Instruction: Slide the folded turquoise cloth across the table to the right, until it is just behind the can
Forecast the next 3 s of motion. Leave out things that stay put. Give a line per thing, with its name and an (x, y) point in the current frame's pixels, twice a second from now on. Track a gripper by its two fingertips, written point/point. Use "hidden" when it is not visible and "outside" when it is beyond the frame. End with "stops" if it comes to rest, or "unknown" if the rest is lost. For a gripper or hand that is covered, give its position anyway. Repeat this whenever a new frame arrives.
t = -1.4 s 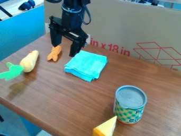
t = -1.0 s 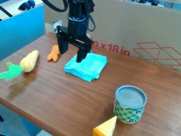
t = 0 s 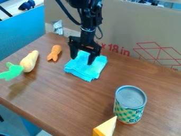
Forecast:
folded turquoise cloth: (86, 66) (86, 66) (99, 70) (120, 76) (132, 82) (131, 84) (131, 85)
black robot gripper: (73, 59)/(89, 65) (74, 61)/(89, 67) (87, 66)/(102, 71) (107, 72)/(123, 79) (119, 80)/(136, 84) (104, 67)/(123, 70) (88, 51)/(106, 58)

